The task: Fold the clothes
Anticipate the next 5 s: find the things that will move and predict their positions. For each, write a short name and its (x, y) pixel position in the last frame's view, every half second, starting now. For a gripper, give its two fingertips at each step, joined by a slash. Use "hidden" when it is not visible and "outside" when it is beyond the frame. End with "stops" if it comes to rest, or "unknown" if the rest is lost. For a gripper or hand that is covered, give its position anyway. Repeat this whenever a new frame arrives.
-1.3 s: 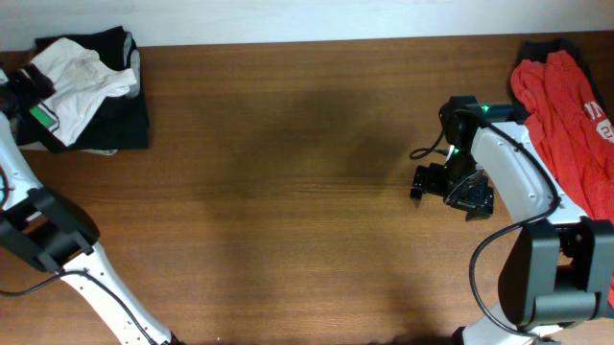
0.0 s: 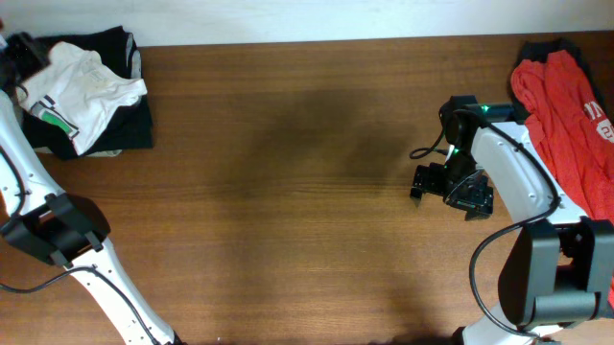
robot's left gripper: (29, 62)/(47, 50) (52, 95)/(52, 95) outside/(37, 63) (34, 48)/(74, 22) (161, 45)/(206, 35) stops
robot's right gripper: (418, 205)/(465, 218) (418, 210)/(465, 223) (420, 204)/(467, 220) (453, 253)/(510, 269) (462, 286)/(520, 296) (462, 287)/(520, 296) (484, 274)/(547, 277) (441, 209)/(492, 207) (437, 201)/(488, 195) (423, 211)/(470, 206) (422, 212)/(470, 206)

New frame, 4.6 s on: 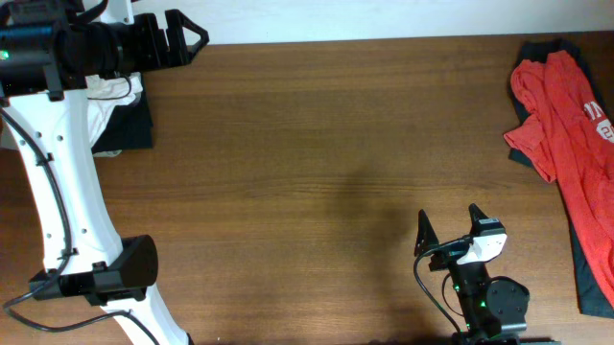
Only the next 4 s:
robot's left gripper: (162, 47)/(207, 37) (162, 47)/(207, 37) (165, 47)/(210, 37) (232, 178)/(278, 184) (175, 198)/(229, 210) (157, 211)/(210, 212) (157, 221)/(208, 217) stops

